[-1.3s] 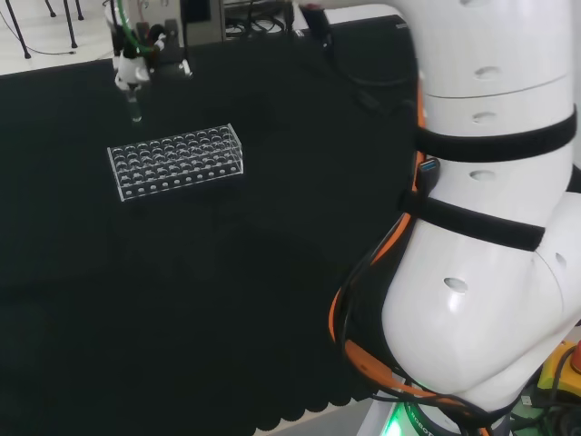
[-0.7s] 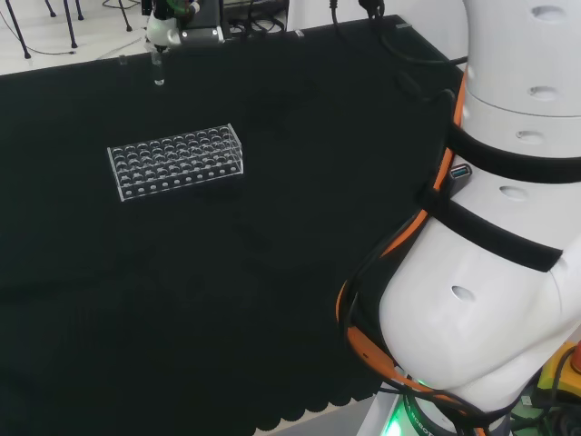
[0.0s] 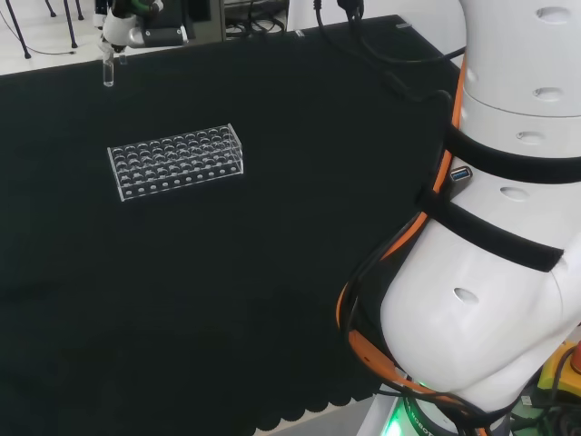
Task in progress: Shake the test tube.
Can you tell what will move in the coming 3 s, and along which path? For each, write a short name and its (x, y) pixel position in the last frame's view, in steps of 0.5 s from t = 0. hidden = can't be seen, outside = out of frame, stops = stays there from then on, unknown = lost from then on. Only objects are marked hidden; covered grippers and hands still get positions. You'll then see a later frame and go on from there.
clear glass test tube: (108, 62) (177, 62) (222, 55) (188, 60) (128, 74) (140, 74) (191, 66)
robot's hand: (118, 37) (169, 42) (244, 31) (199, 38) (122, 51) (142, 54) (198, 45)

